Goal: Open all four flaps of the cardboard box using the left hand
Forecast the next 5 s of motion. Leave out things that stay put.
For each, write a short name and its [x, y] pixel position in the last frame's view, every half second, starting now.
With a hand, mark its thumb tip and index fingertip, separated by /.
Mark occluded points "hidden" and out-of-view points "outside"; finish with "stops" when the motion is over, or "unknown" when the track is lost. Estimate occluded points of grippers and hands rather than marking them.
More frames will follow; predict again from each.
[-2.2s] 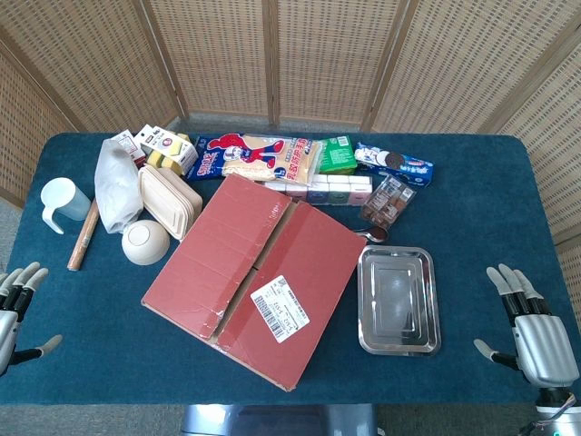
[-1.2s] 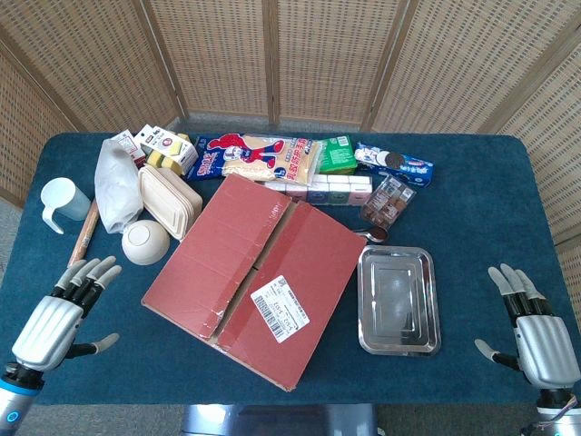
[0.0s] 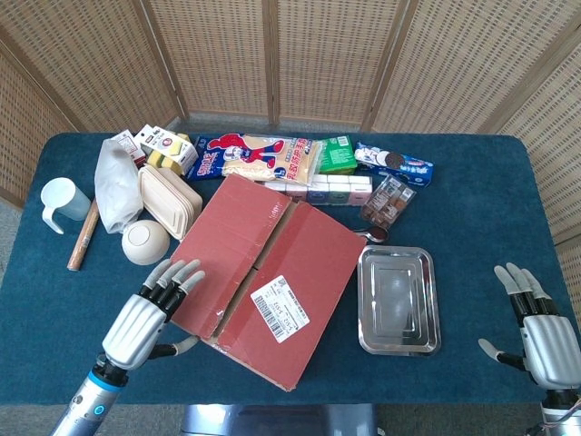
red cardboard box: [254, 280] [254, 280] [254, 279] [252, 276] [245, 270] [235, 263] [231, 265] stops
left robot hand: [198, 338]/[204, 272] [197, 335]/[206, 266] [188, 329]/[195, 254] [164, 310]/[157, 233] [133, 290]/[107, 216] [101, 278]/[66, 203] [76, 266]/[38, 192] [95, 270]/[80, 199] [135, 285]/[155, 226] [170, 295]/[205, 250] [205, 293]/[247, 249]
right robot hand: [479, 340]/[496, 267] [480, 340]/[496, 268] [479, 341]/[495, 268] [477, 342]/[492, 269] [475, 343]/[488, 271] [473, 343]/[486, 271] [473, 343]/[485, 271] [473, 343]/[484, 271] [474, 343]/[486, 271] [476, 342]/[489, 270] [478, 341]/[493, 269]

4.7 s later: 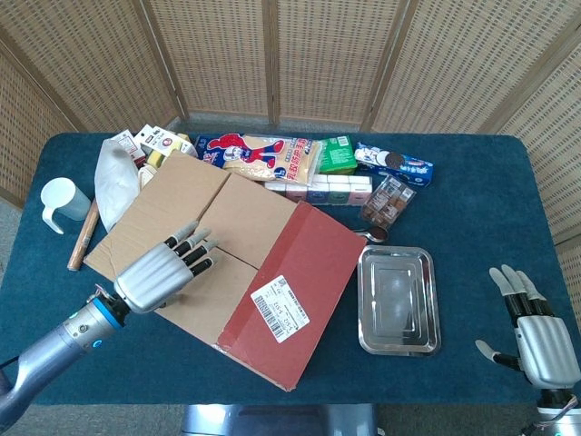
red cardboard box: [232, 268] [232, 268] [232, 268] [233, 267] [234, 267] [244, 273] [247, 278] stops
left robot hand: [184, 297]/[221, 257] [219, 291]/[264, 243] [249, 289]/[297, 238] [276, 288]/[325, 237] [307, 290]/[357, 241] [343, 297]/[390, 246] [354, 304]/[400, 253] [334, 296]/[378, 245] [280, 283]/[317, 228] [250, 280]/[284, 223] [247, 267]/[278, 210]

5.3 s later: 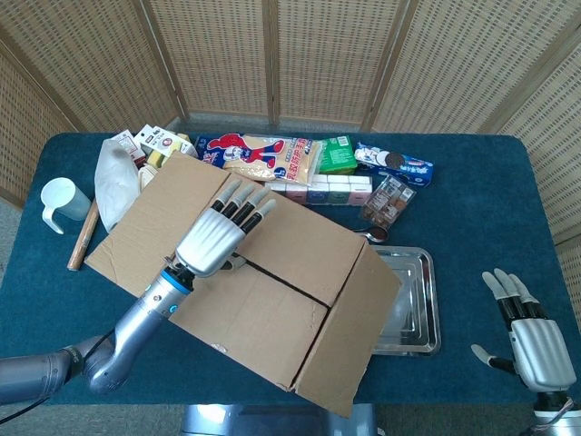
red cardboard box: [246, 278] [246, 278] [246, 277] [248, 269] [250, 263] [249, 270] stops
left robot hand: [245, 260]/[275, 202] [241, 243]/[277, 180] [263, 207]/[298, 147] [279, 179]/[311, 118] [287, 162]/[318, 98] [269, 183]/[300, 124] [219, 224]/[231, 193] [234, 229]/[218, 208] [253, 227]/[222, 213] [263, 228]/[230, 221] [269, 238]/[237, 231]

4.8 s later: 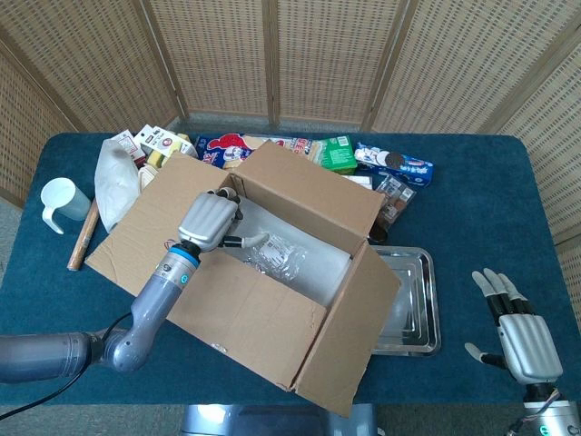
left robot hand: [268, 234]/[235, 227] [271, 244]/[240, 236] [270, 253]/[238, 245] [266, 261]/[232, 253] [262, 264]/[228, 257] [252, 261]/[220, 258] [240, 262]/[212, 263] [231, 268]/[207, 270] [226, 276]/[203, 280] [226, 288]/[203, 292] [222, 294]/[200, 299]
right robot hand: [466, 344]/[474, 272] [466, 343]/[475, 272] [466, 344]/[475, 272] [465, 345]/[472, 273] [463, 346]/[471, 274] [462, 346]/[469, 275] [460, 347]/[466, 276] [457, 348]/[462, 278] [456, 348]/[460, 278] stops

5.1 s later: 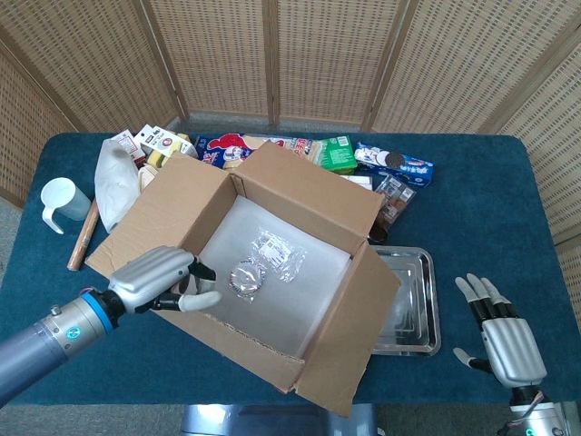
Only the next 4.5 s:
red cardboard box: [249, 271] [249, 271] [247, 273] [244, 278] [240, 286] [237, 291] stops
left robot hand: [221, 295]/[200, 300] [221, 314]/[200, 325] [213, 320]/[191, 340] [200, 324]/[175, 347] [197, 326]/[166, 348] [198, 328]/[171, 336] [197, 322]/[186, 300] [197, 283]/[198, 230] [166, 250]/[170, 184] [113, 230]/[118, 157]

